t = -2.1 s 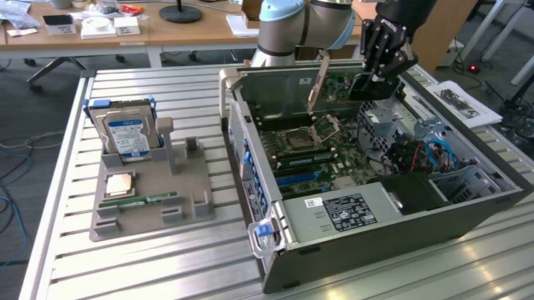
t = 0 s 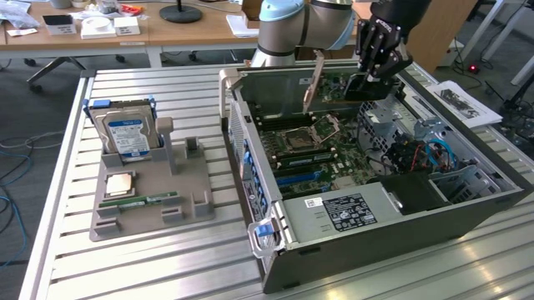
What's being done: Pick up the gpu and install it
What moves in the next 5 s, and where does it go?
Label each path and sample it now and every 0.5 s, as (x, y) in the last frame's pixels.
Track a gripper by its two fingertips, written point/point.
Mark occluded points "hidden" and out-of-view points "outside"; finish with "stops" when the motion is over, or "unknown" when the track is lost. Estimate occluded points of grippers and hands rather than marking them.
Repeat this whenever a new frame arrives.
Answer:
graphics card: (350, 87) (349, 87) (347, 87) (345, 87) (343, 88) (341, 88) (340, 88) (339, 88) stops
gripper: (360, 84)/(364, 89) (358, 84)/(362, 89) (356, 84)/(361, 89) (354, 84)/(358, 90) (352, 84)/(356, 90) (351, 84)/(355, 90) (350, 84)/(354, 90) stops

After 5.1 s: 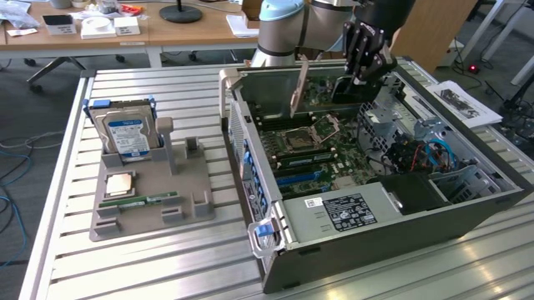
graphics card: (336, 90) (336, 91) (336, 92) (336, 94) (335, 95) (334, 97) (334, 97) (334, 97) (333, 98) (332, 100) (331, 103)
gripper: (347, 86)/(351, 92) (347, 87)/(351, 93) (346, 87)/(350, 93) (346, 88)/(350, 94) (344, 91)/(348, 97) (343, 92)/(347, 98) (343, 92)/(347, 98) (343, 92)/(347, 98) (343, 92)/(347, 98) (342, 94)/(346, 99) (341, 97)/(345, 103)

